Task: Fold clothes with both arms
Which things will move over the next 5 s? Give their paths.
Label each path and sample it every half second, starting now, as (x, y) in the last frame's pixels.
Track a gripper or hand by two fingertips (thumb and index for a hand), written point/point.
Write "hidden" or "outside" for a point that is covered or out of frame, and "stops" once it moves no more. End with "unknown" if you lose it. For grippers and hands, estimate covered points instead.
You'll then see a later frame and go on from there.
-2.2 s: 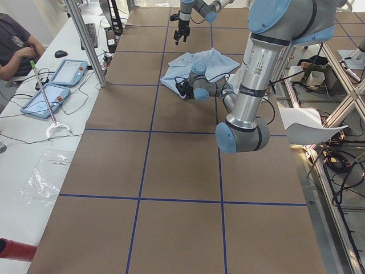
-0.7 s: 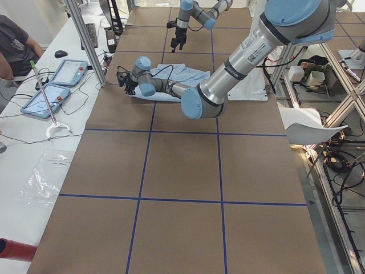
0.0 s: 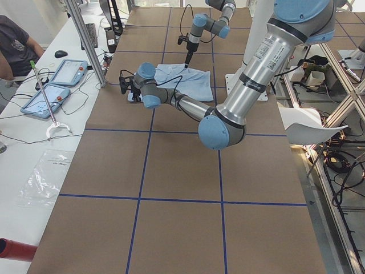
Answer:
person's hand, left in image: outside outside (30, 67)/(31, 70) outside outside outside outside outside (16, 70)/(13, 81) stops
person's hand, right in image: outside outside (35, 55)/(36, 60) outside outside outside outside outside (6, 69)/(3, 75) stops
robot's left gripper: (133, 99)/(132, 93) (139, 106)/(138, 100) (141, 110)/(139, 103) (141, 111)/(140, 104) (141, 111)/(140, 104) (141, 110)/(140, 104) (142, 107)/(140, 100) (142, 106)/(141, 99) stops
robot's right gripper: (185, 68)/(188, 62) (193, 74)/(190, 66) (194, 77)/(188, 68) (196, 78)/(189, 70) (197, 79)/(190, 70) (195, 75)/(188, 67) (195, 65)/(189, 57) (195, 64)/(189, 55) (184, 68)/(179, 58) (168, 74)/(165, 64) (163, 69)/(159, 59)

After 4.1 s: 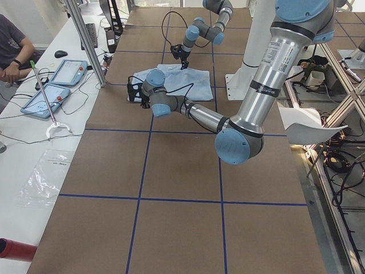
robot's right gripper: (181, 70)/(177, 60) (166, 74)/(162, 64) (163, 68)/(160, 58) (168, 62)/(166, 54) (183, 66)/(187, 60) (194, 72)/(202, 70) (198, 73)/(208, 72) (200, 74)/(209, 72) (201, 75)/(210, 73) (203, 75)/(206, 74) (203, 74)/(203, 74)

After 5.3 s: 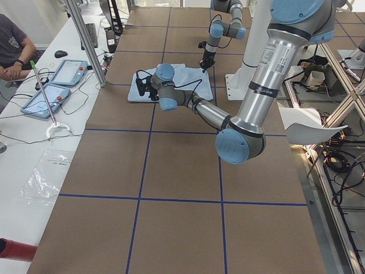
robot's left gripper: (150, 97)/(148, 90) (182, 95)/(178, 89) (206, 100)/(202, 95) (211, 98)/(207, 93) (212, 99)/(208, 95) (212, 102)/(208, 97) (212, 101)/(209, 97) (211, 96)/(211, 96) (213, 84)/(213, 84) (203, 73)/(203, 73) (177, 75)/(177, 75)
robot's right gripper: (203, 73)/(204, 73) (205, 72)/(205, 72) (205, 72)/(205, 72) (205, 72)/(206, 72) (205, 72)/(206, 72) (205, 72)/(205, 72) (205, 72)/(206, 72) (206, 72)/(206, 72) (212, 66)/(212, 65) (205, 56)/(205, 56) (181, 58)/(182, 58)

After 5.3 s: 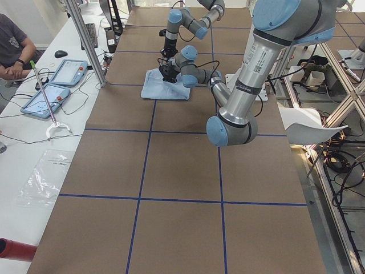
person's hand, left in image: (19, 68)/(17, 77) (19, 68)/(17, 77) (19, 68)/(17, 77) (19, 68)/(17, 77) (19, 68)/(17, 77) (19, 67)/(18, 75) (19, 67)/(18, 75) (19, 67)/(19, 75) (21, 67)/(22, 73) (22, 67)/(25, 72) (23, 67)/(26, 71)
person's hand, right in image: (9, 68)/(6, 73) (9, 68)/(6, 73) (9, 68)/(6, 73) (9, 68)/(6, 73) (9, 68)/(6, 73) (9, 68)/(6, 73) (9, 68)/(6, 73) (9, 67)/(6, 72) (11, 66)/(9, 71) (13, 65)/(11, 70) (14, 64)/(13, 69)
robot's left gripper: (164, 80)/(164, 80) (150, 83)/(150, 83) (144, 90)/(144, 90) (142, 95)/(140, 91) (143, 97)/(141, 93) (141, 106)/(141, 99) (143, 129)/(148, 116) (141, 157)/(150, 142) (147, 174)/(156, 157) (159, 183)/(167, 165) (166, 186)/(173, 166)
robot's right gripper: (168, 62)/(168, 62) (154, 68)/(155, 68) (151, 71)/(152, 71) (145, 68)/(153, 66) (144, 61)/(153, 57) (148, 46)/(153, 41) (156, 30)/(159, 25) (169, 19)/(168, 14) (183, 10)/(181, 5) (188, 9)/(186, 4) (188, 11)/(187, 6)

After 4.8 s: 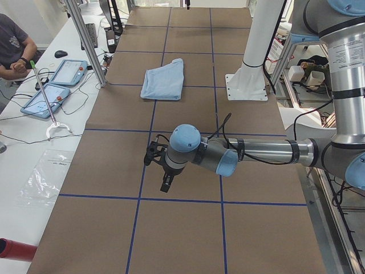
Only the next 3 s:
person's hand, left in image: (23, 67)/(26, 71) outside outside outside outside outside (33, 61)/(37, 62)
robot's left gripper: (164, 187)/(171, 168) (166, 182)/(173, 163) (166, 191)/(173, 172) (167, 194)/(174, 175) (169, 199)/(175, 179) (169, 201)/(175, 181) (166, 201)/(173, 182)

